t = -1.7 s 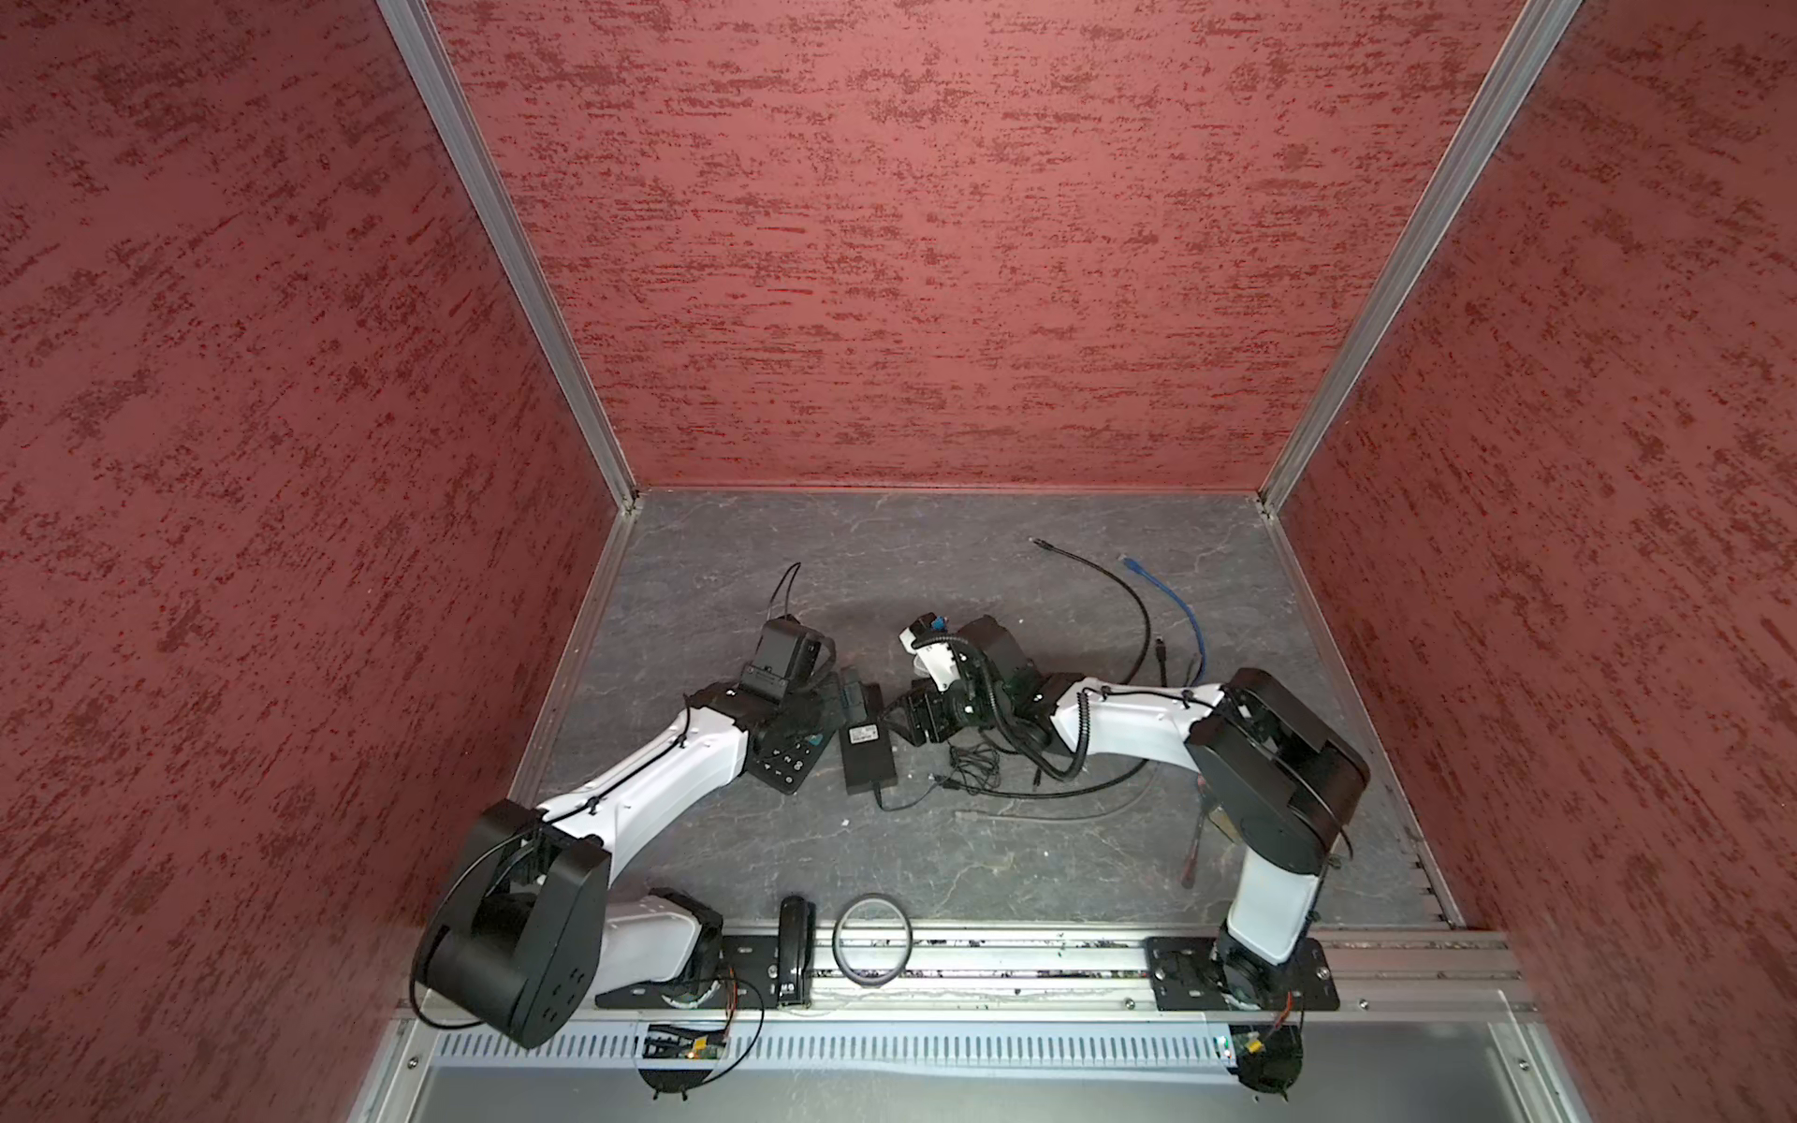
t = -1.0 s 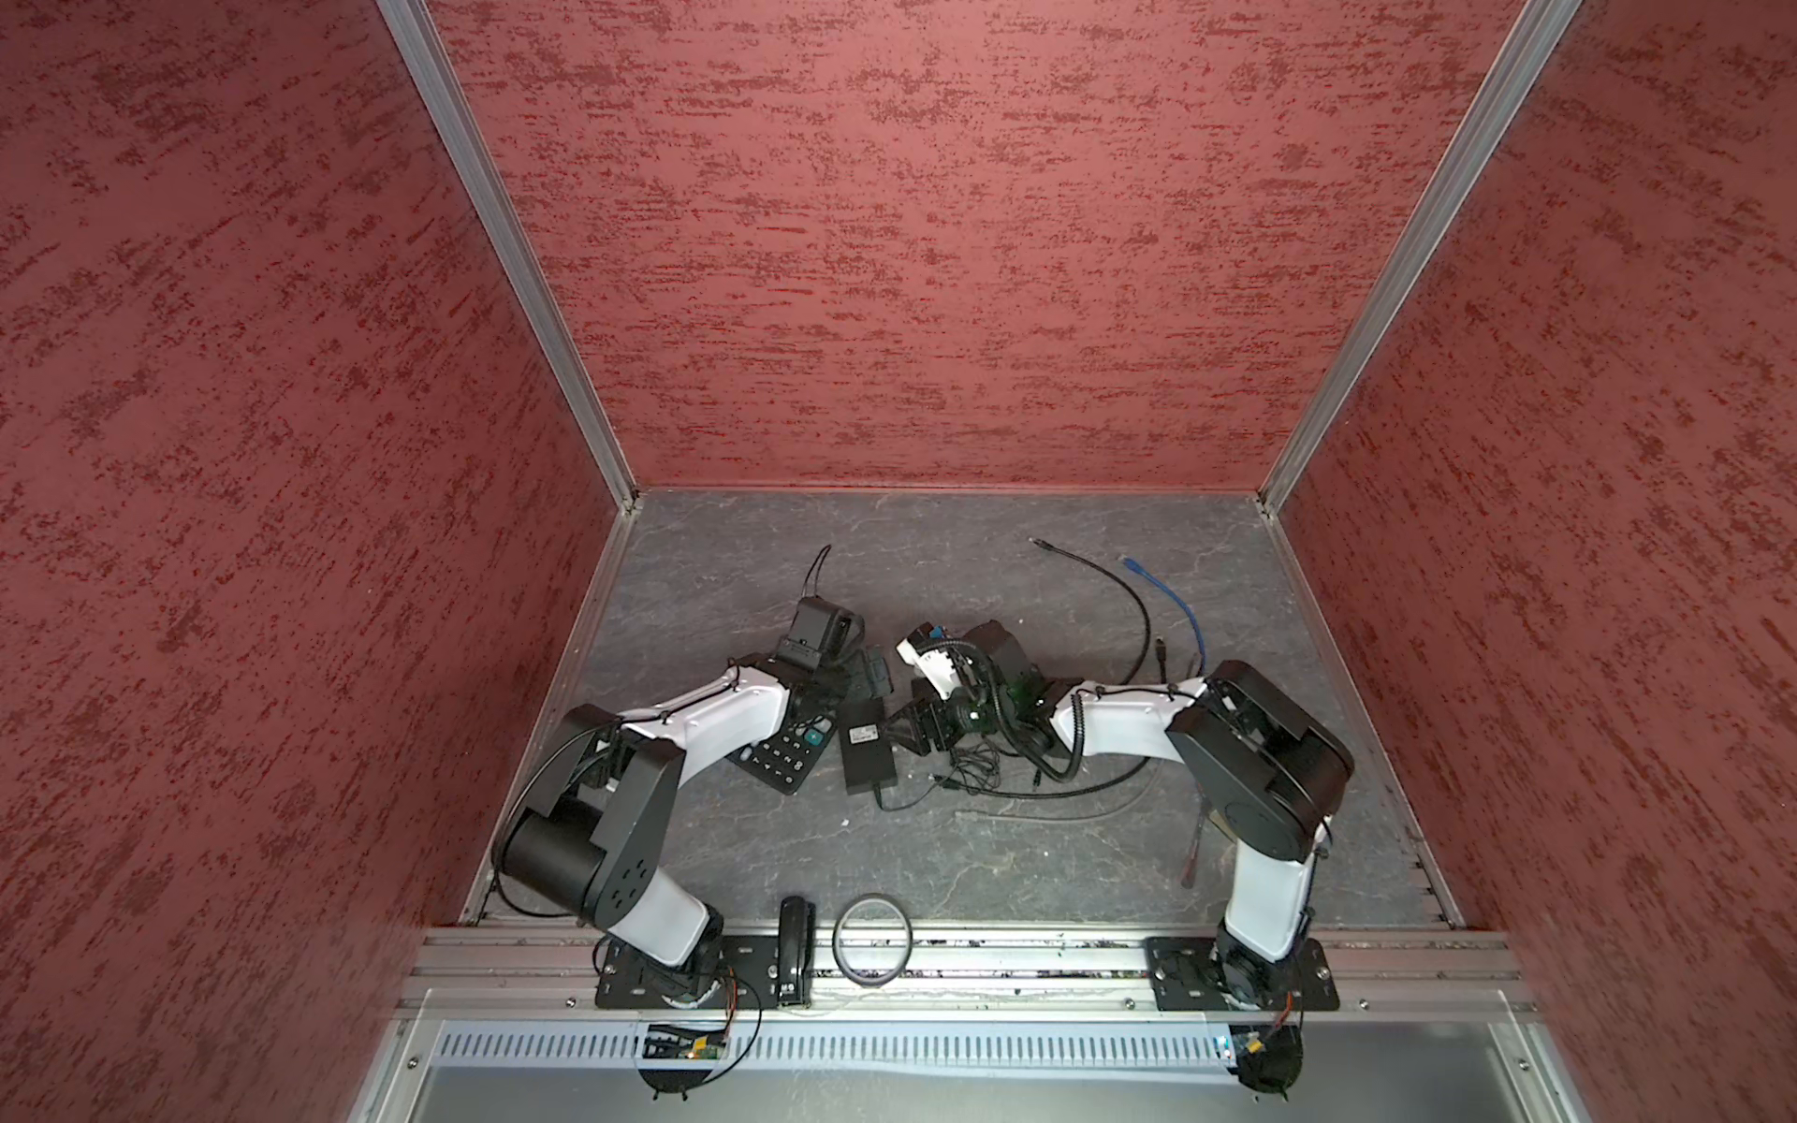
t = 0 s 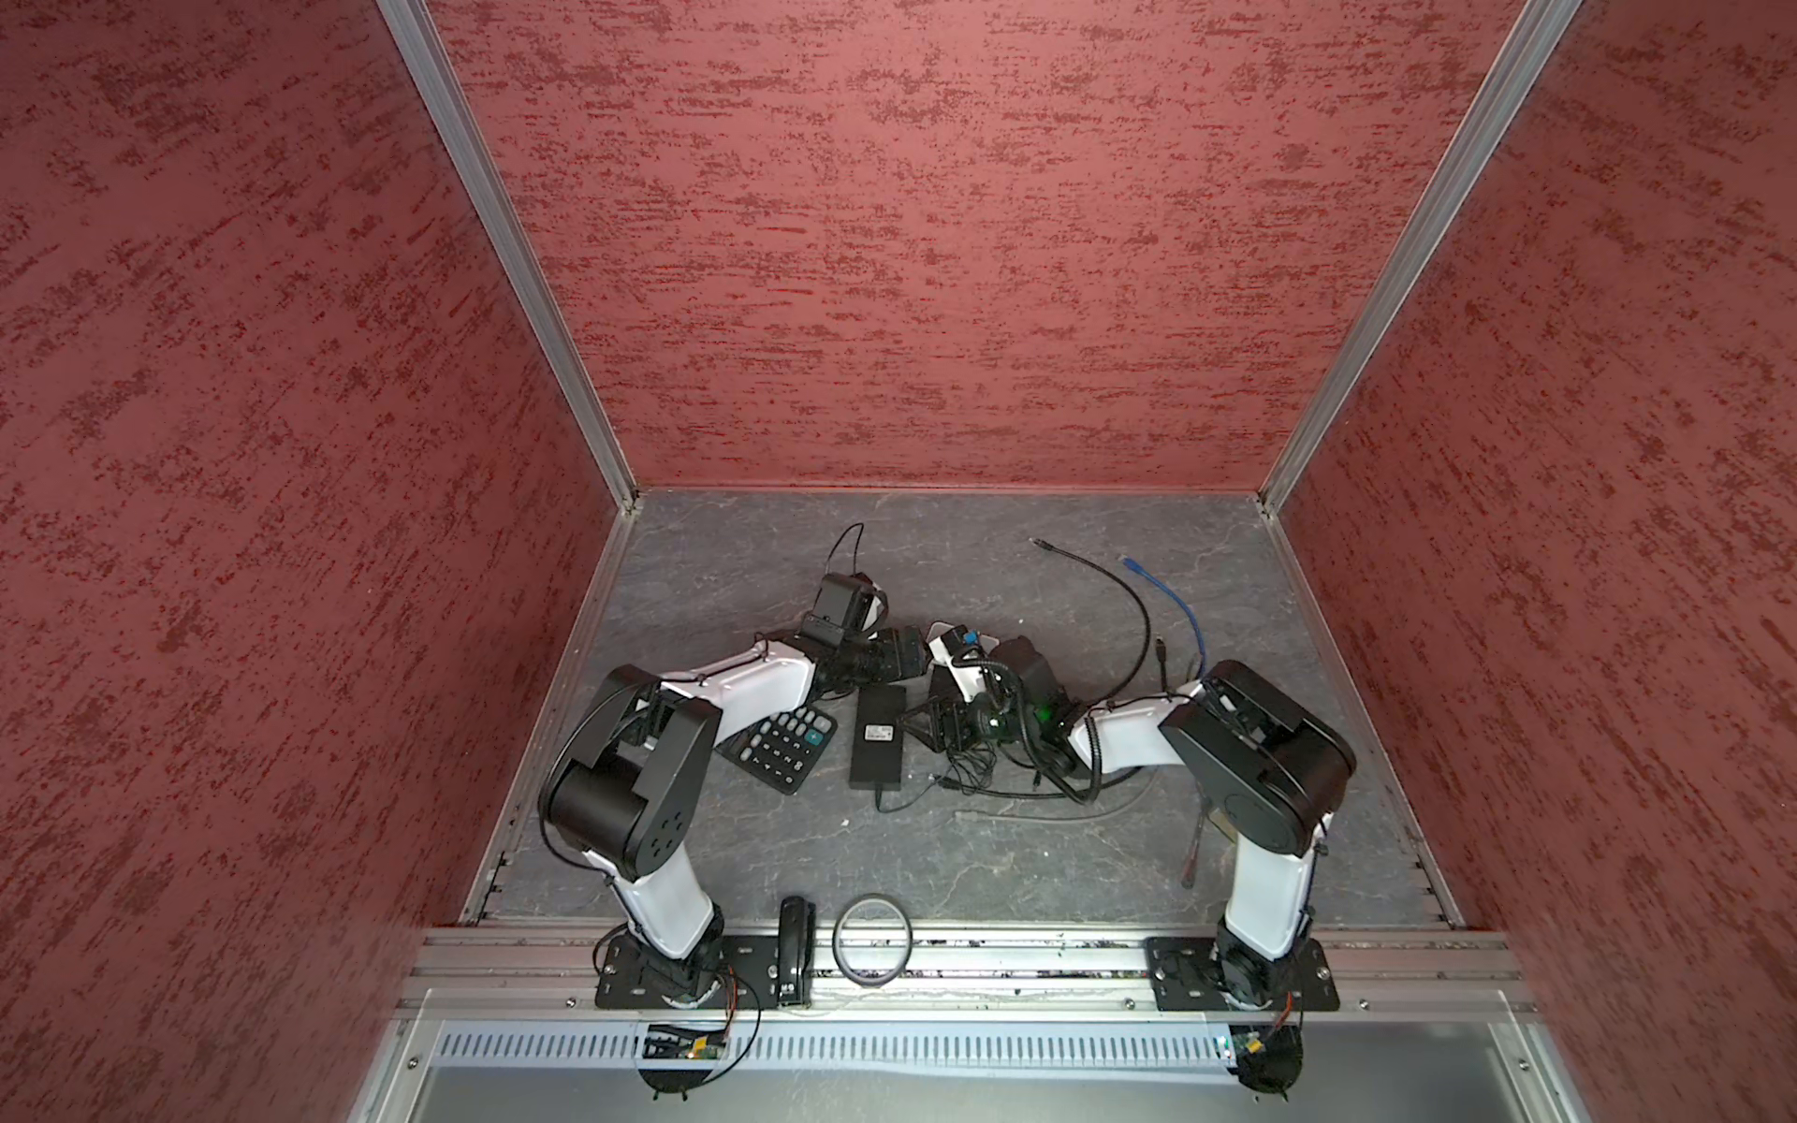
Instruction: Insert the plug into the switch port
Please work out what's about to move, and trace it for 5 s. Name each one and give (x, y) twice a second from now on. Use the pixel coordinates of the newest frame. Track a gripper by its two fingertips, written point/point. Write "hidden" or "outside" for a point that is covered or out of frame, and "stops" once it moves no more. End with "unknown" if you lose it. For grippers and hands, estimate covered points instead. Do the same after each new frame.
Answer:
black network switch with blue ports: (879, 736) (879, 736) (879, 736) (879, 736) (879, 736) (885, 733) (891, 731) (897, 725) (898, 724) (902, 699) (915, 665)
robot's left gripper: (874, 666)/(930, 654) (862, 677)/(923, 665) (850, 727)/(910, 707) (815, 759)/(860, 739) (825, 774)/(866, 756) (843, 764)/(885, 746) (852, 762)/(901, 749) (862, 760)/(914, 750) (864, 759)/(911, 754) (881, 750)/(924, 744) (899, 690)/(933, 685)
robot's right gripper: (901, 717)/(929, 703) (894, 720)/(917, 706) (893, 740)/(914, 727) (892, 738)/(914, 726) (884, 743)/(906, 731) (889, 739)/(917, 726) (919, 679)/(955, 668) (930, 667)/(966, 655) (929, 669)/(964, 657) (927, 683)/(958, 671) (941, 658)/(962, 646)

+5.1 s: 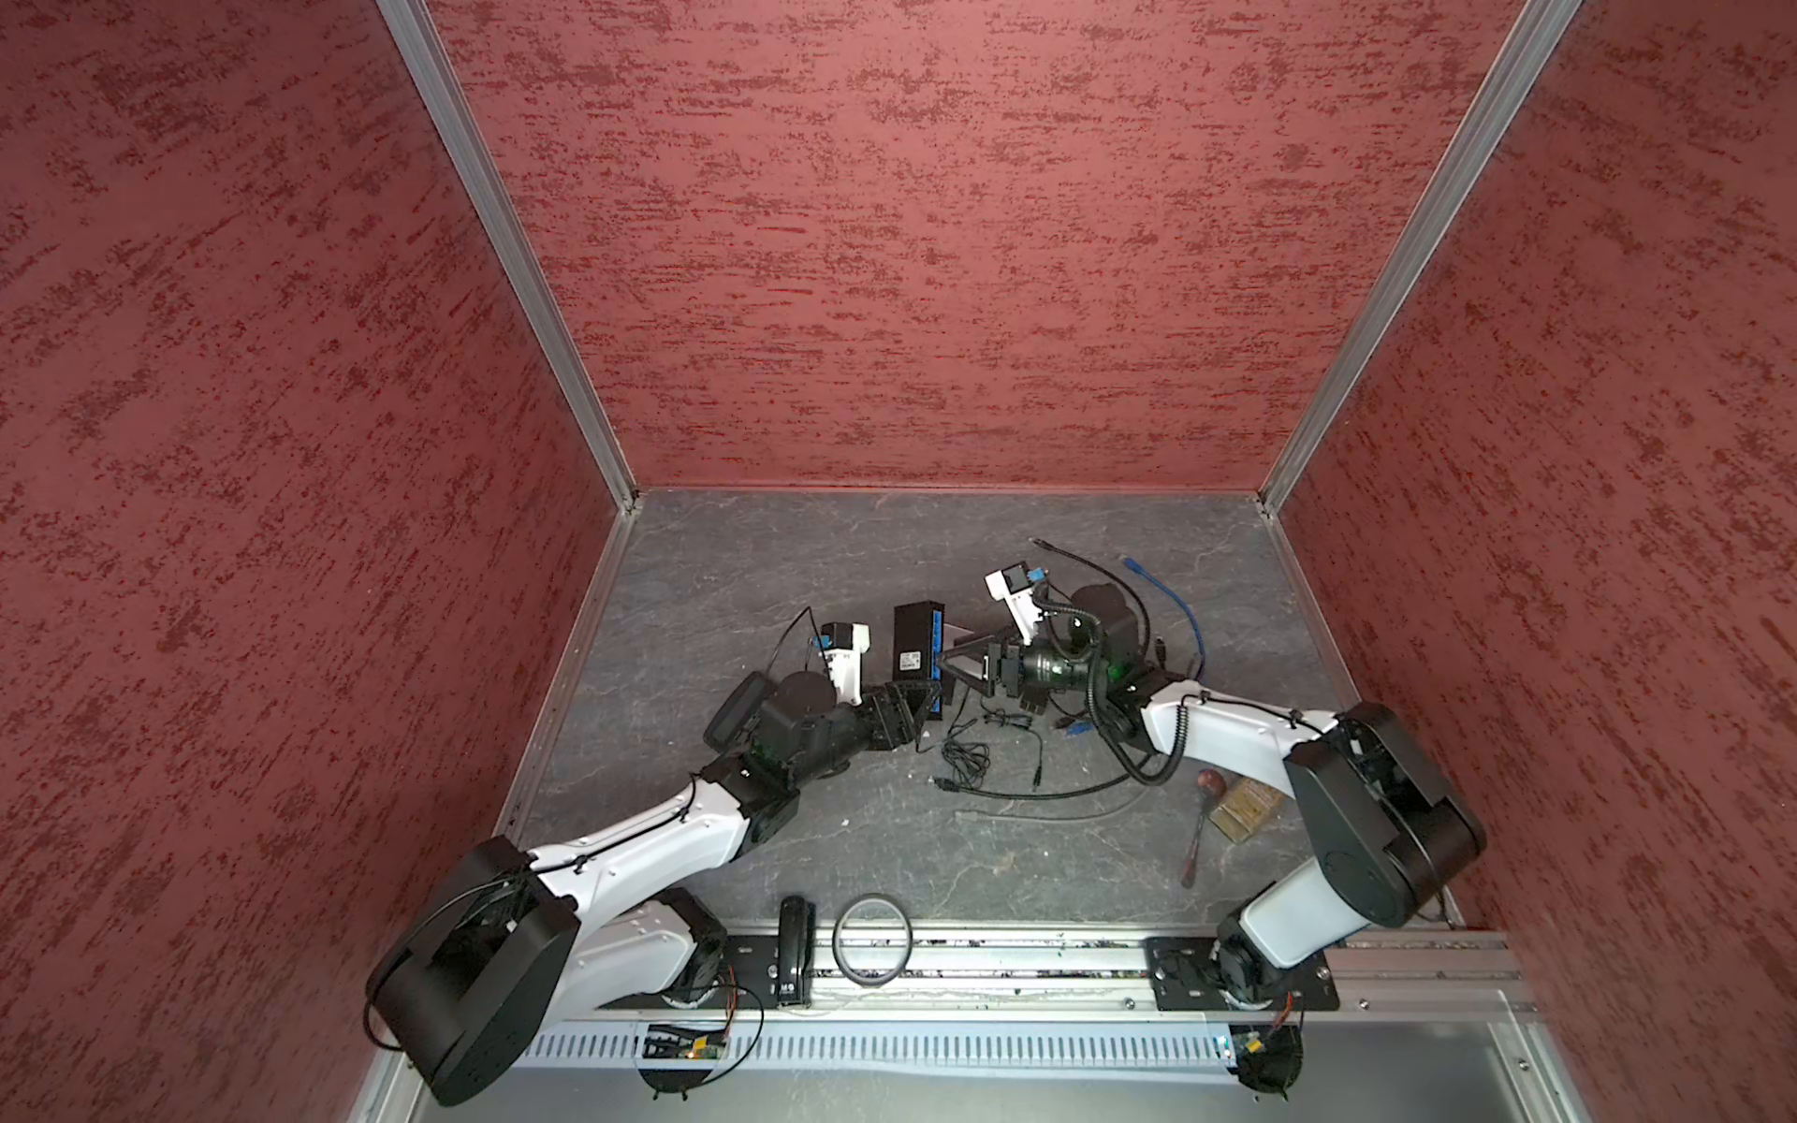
black network switch with blue ports: (918, 657) (932, 654) (934, 648) (939, 644) (945, 644) (943, 651) (949, 654) (953, 678) (940, 716) (914, 750) (905, 765)
robot's left gripper: (904, 688)/(937, 686) (919, 684)/(945, 687) (926, 676)/(949, 680) (932, 667)/(952, 672) (937, 670)/(957, 677) (936, 675)/(958, 685) (920, 676)/(954, 684) (875, 688)/(917, 692) (799, 698)/(851, 684) (760, 696)/(810, 670) (767, 699)/(817, 672)
robot's right gripper: (939, 656)/(956, 642) (941, 659)/(946, 638) (939, 647)/(938, 628) (940, 640)/(936, 619) (937, 636)/(932, 614) (937, 642)/(934, 622) (930, 649)/(938, 627) (947, 661)/(973, 637) (905, 716)/(927, 678) (890, 772)/(901, 727) (886, 782)/(896, 719)

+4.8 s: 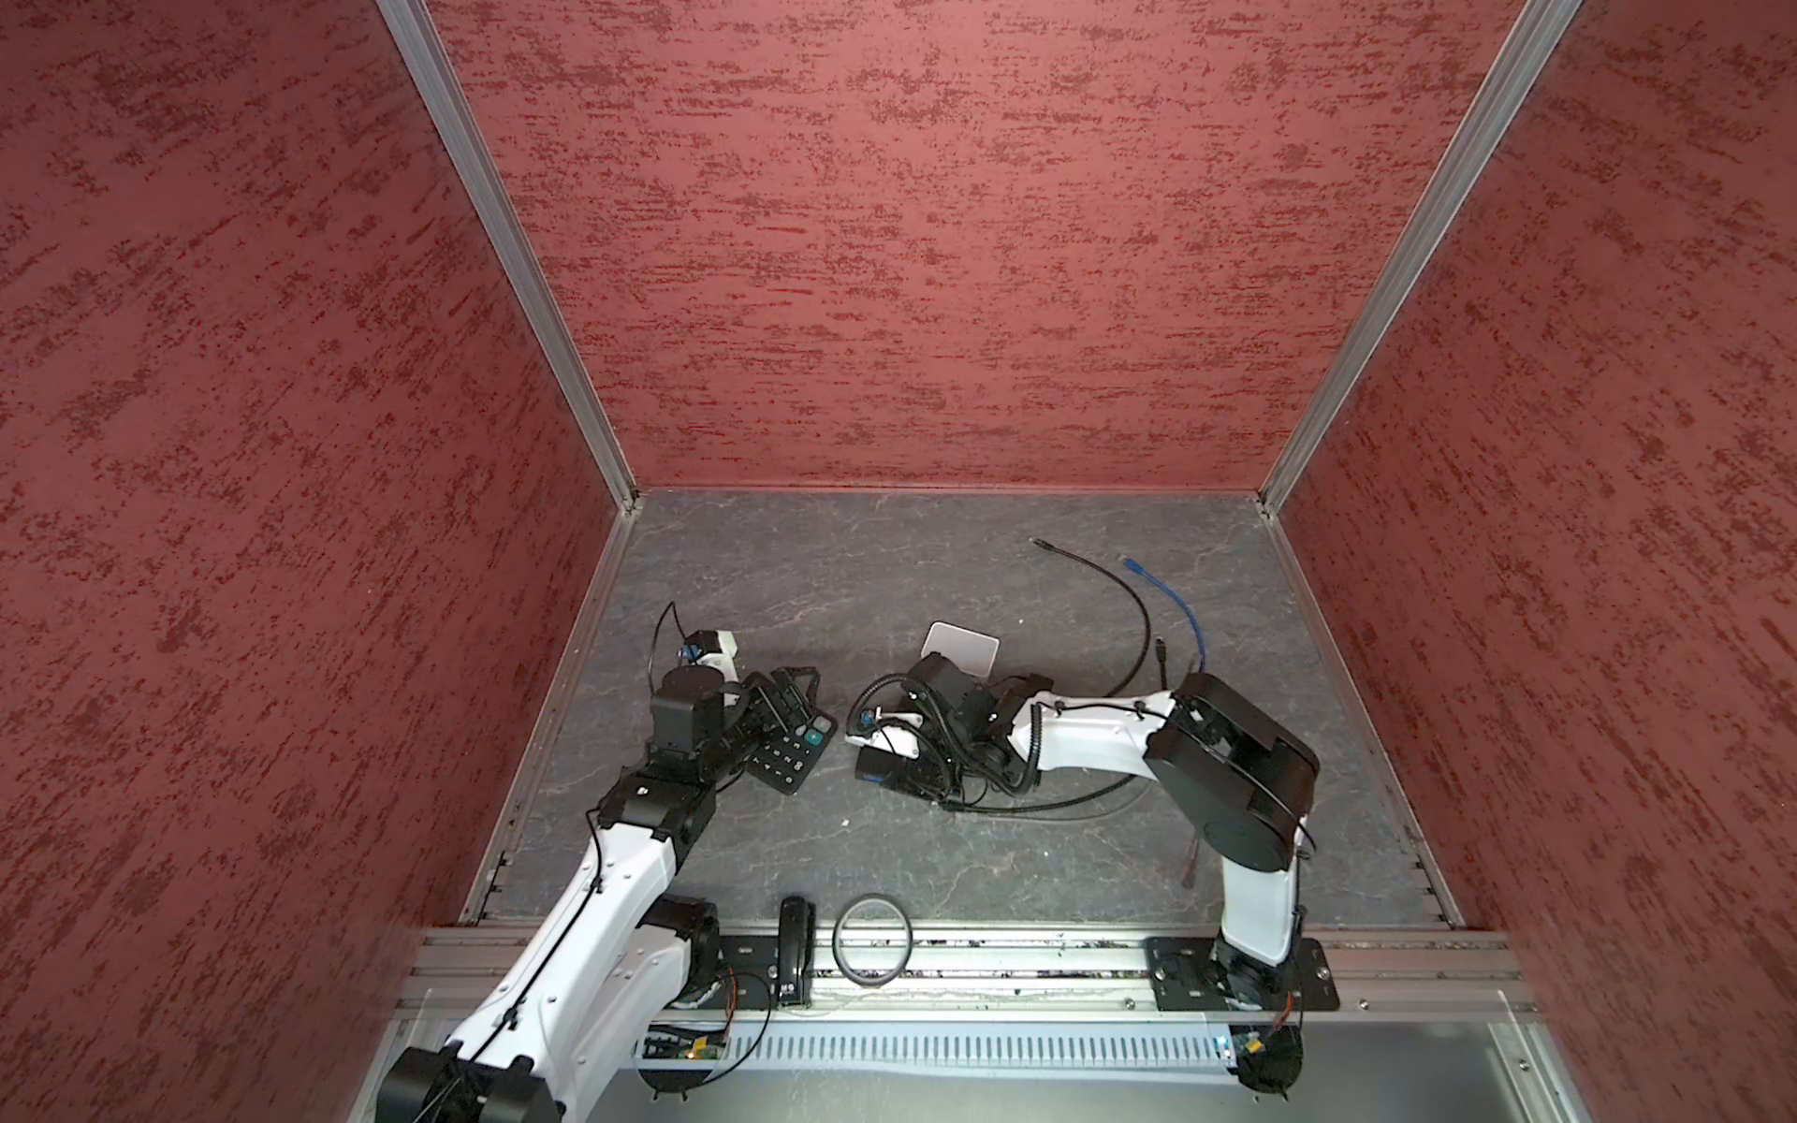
robot's left gripper: (766, 699)/(815, 673) (769, 691)/(822, 665) (847, 681)/(907, 694) (872, 708)/(924, 751) (878, 726)/(915, 781) (892, 738)/(925, 795) (879, 719)/(925, 758) (875, 719)/(929, 752) (875, 701)/(933, 731) (865, 687)/(925, 714) (863, 685)/(924, 710)
robot's right gripper: (886, 782)/(893, 729) (886, 744)/(906, 681) (952, 782)/(978, 744) (962, 787)/(987, 757) (949, 821)/(965, 787) (942, 811)/(960, 777) (950, 795)/(968, 765) (956, 805)/(967, 780) (948, 794)/(962, 763) (953, 799)/(960, 773) (946, 827)/(948, 808)

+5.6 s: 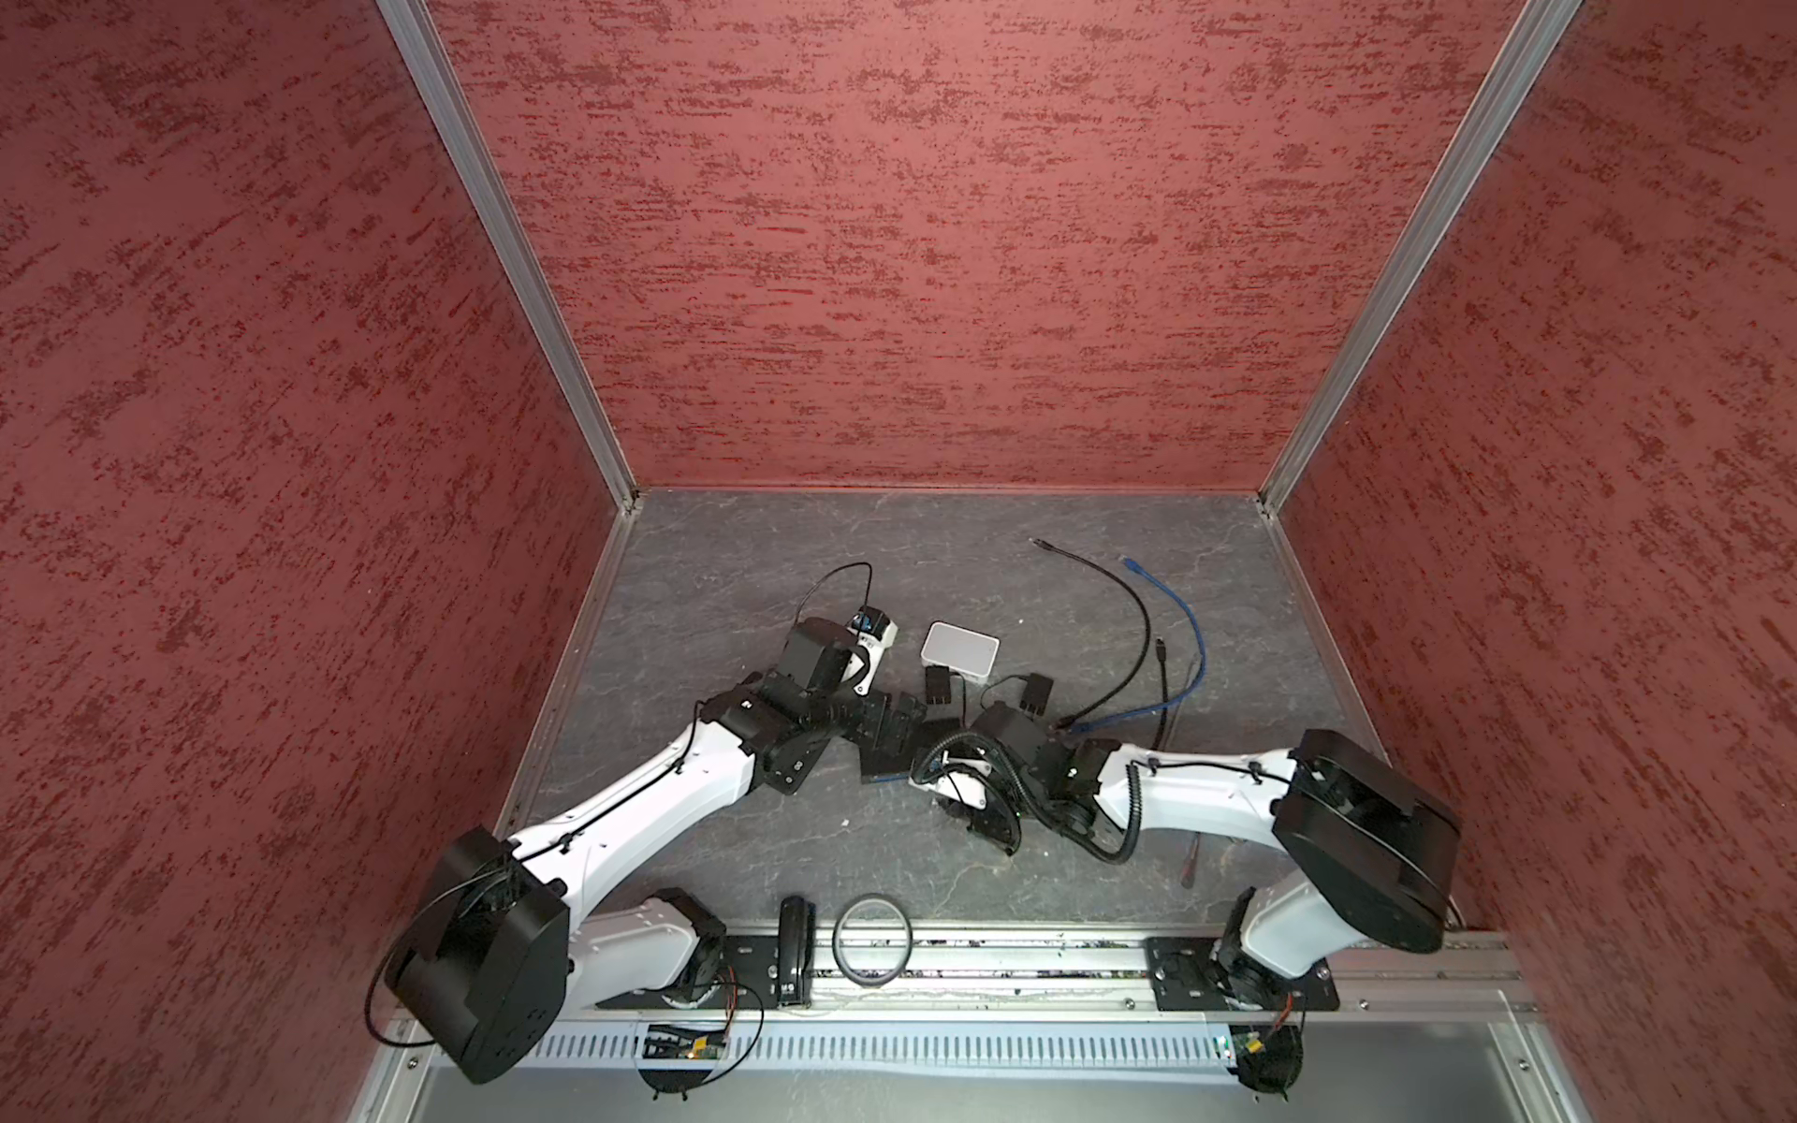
robot's left gripper: (863, 686)/(923, 711) (861, 684)/(920, 710) (858, 683)/(917, 709) (863, 648)/(917, 699) (900, 686)/(921, 753) (939, 700)/(943, 741) (945, 719)/(945, 732) stops
robot's right gripper: (951, 814)/(953, 798) (945, 808)/(949, 788) (954, 793)/(955, 788) (944, 747)/(945, 742) (953, 742)/(954, 737) (957, 745)/(958, 741) (960, 738)/(961, 734) (960, 745)/(961, 727) (973, 748)/(982, 701) (955, 746)/(960, 713) (954, 742)/(957, 720)

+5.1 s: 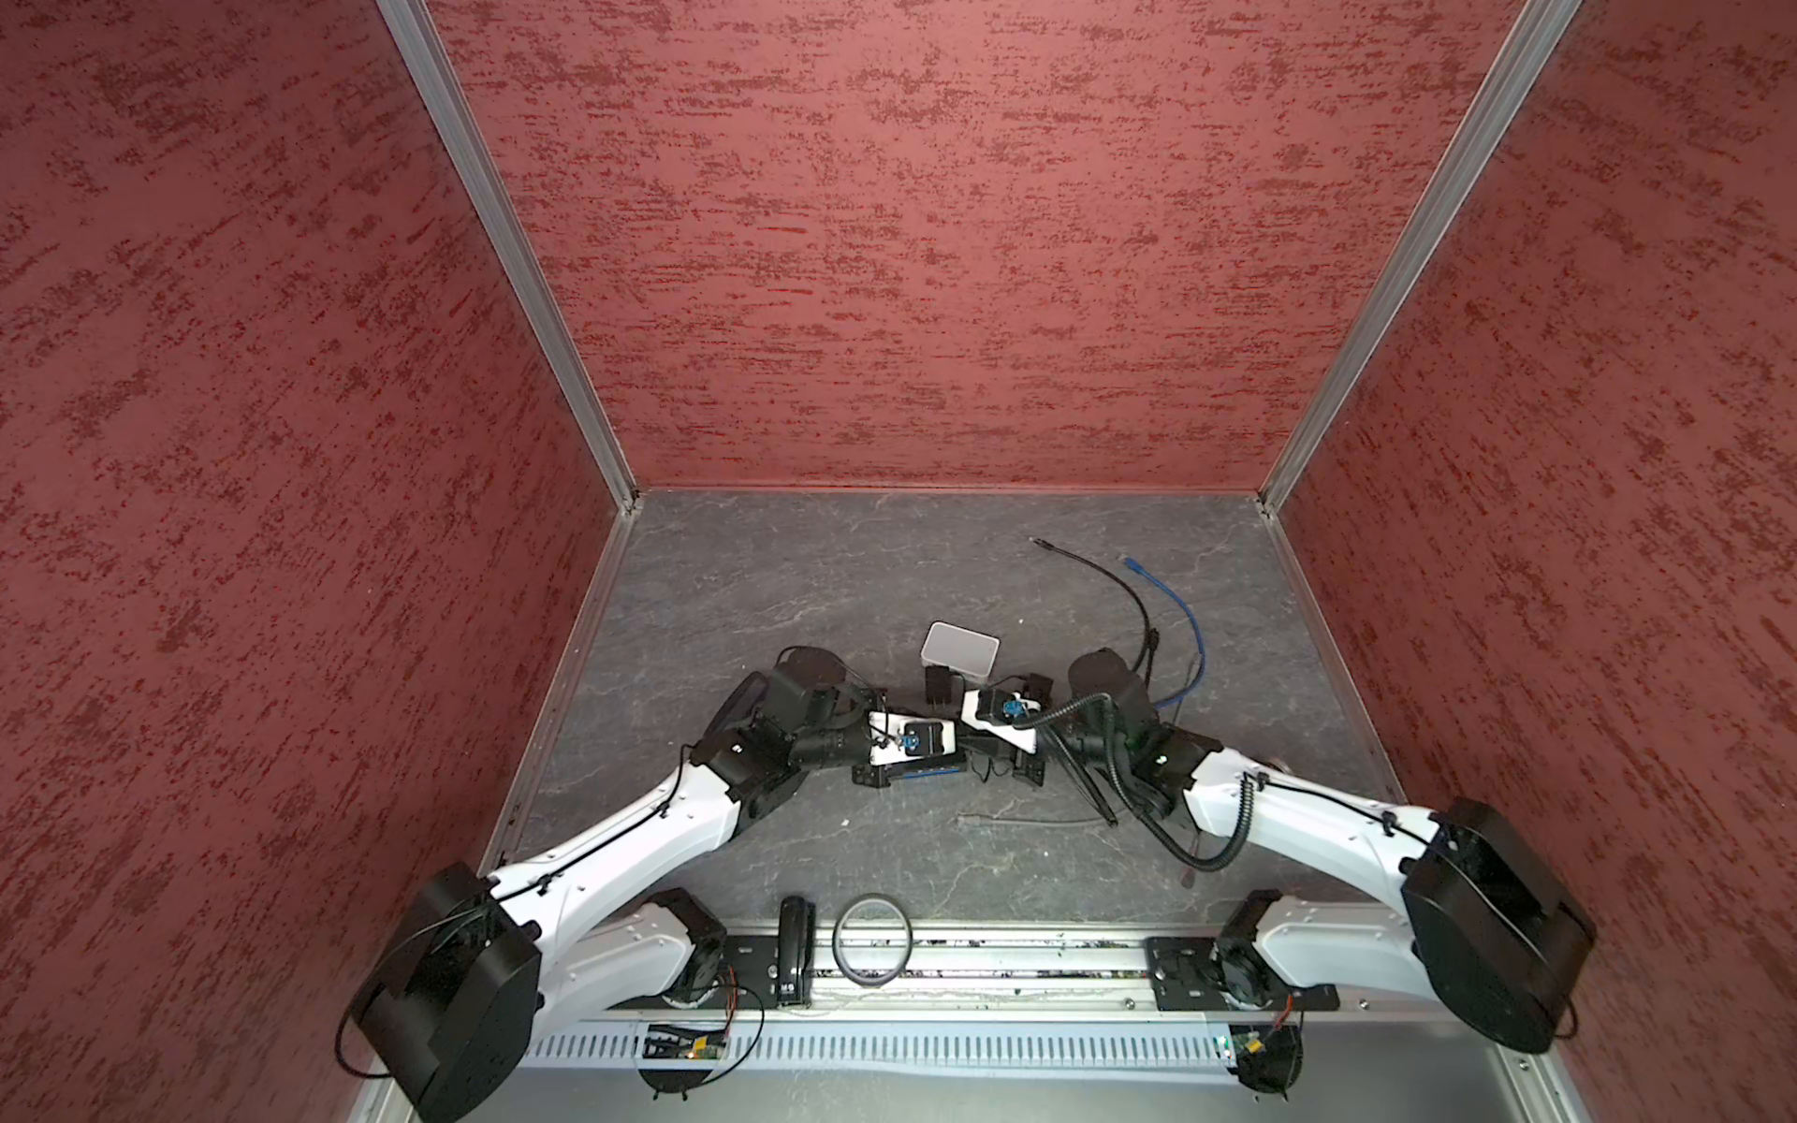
black cable with plug: (1106, 758) (1106, 758) (1109, 764) (1114, 778) (1119, 788) stops
robot's left gripper: (942, 723)/(943, 737) (941, 708)/(943, 739) (915, 680)/(927, 731) (914, 692)/(926, 741) (906, 684)/(923, 727) (904, 689)/(928, 723) (911, 709)/(938, 737) (914, 716)/(942, 737) stops
robot's right gripper: (953, 741)/(956, 719) (952, 735)/(953, 726) (964, 739)/(967, 732) (963, 782)/(966, 776) (965, 804)/(969, 798) (973, 794)/(978, 790) (975, 779)/(981, 775) (969, 780)/(974, 776) stops

